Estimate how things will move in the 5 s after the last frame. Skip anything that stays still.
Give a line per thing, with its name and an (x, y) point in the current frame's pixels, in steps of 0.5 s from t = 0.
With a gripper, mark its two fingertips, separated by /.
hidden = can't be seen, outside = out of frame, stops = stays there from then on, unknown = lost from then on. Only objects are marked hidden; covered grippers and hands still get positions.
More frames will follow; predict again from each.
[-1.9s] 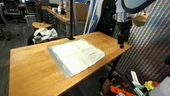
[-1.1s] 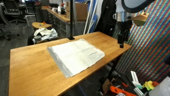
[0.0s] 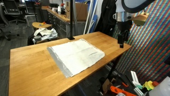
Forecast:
gripper: (126, 41)/(122, 47) (124, 43)/(120, 49) (109, 45)/(104, 48) (102, 47)/(96, 49) (104, 49)/(98, 52) (105, 51)/(100, 53) (103, 51)/(100, 52) (102, 51)/(99, 53) (101, 53)/(99, 54) (99, 54)/(99, 54) (98, 54)/(98, 54)

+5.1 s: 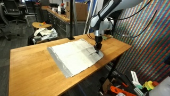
white cloth: (76, 55) (76, 55) (76, 55) (76, 55) (75, 55) (75, 56) (74, 56) (73, 57) (72, 57) (72, 58) (71, 58)
gripper: (98, 54)/(98, 54) (95, 52)/(95, 53) (95, 48)/(94, 49) (94, 48)/(94, 48) (92, 48)/(92, 49) (89, 50)/(89, 50) (86, 51)/(85, 52) (84, 52)/(83, 53) (82, 54)/(81, 55) (80, 57)/(79, 58) (78, 60)/(78, 61)

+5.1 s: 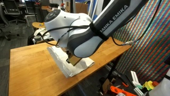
gripper: (78, 60)/(78, 61) (76, 63)/(76, 64) (73, 63)/(73, 64) (71, 64)/(70, 65) (73, 63)/(68, 68) (76, 54)/(68, 63) (83, 39)/(77, 43) (85, 40)/(79, 42) (86, 44)/(80, 45) (87, 46)/(81, 47) (85, 47)/(80, 47)

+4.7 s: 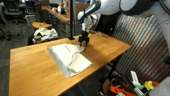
gripper: (86, 46)/(81, 47) (84, 48)/(79, 47) (84, 48)/(80, 48) (83, 50)/(82, 50) (83, 50)/(82, 50) (82, 48)/(81, 48) (81, 48)/(80, 48) (83, 48)/(78, 48) (84, 49)/(79, 49) (83, 51)/(80, 51) (81, 51)/(81, 51)

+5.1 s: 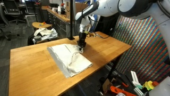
gripper: (82, 51)/(81, 51) (81, 49)/(81, 49) (80, 47)/(79, 47) (76, 46)/(75, 46) (70, 46)/(69, 46) (65, 47)/(65, 47) (62, 46)/(61, 46) (58, 45)/(57, 45) (55, 44)/(54, 44) (54, 43)/(53, 43) (55, 44)/(52, 44)

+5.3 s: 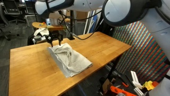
gripper: (60, 45)/(53, 47) (60, 48)/(51, 52) (60, 51)/(56, 53) (58, 52)/(58, 52) (58, 49)/(58, 49) (55, 45)/(54, 45) (54, 45)/(53, 45) (52, 45)/(52, 45) stops

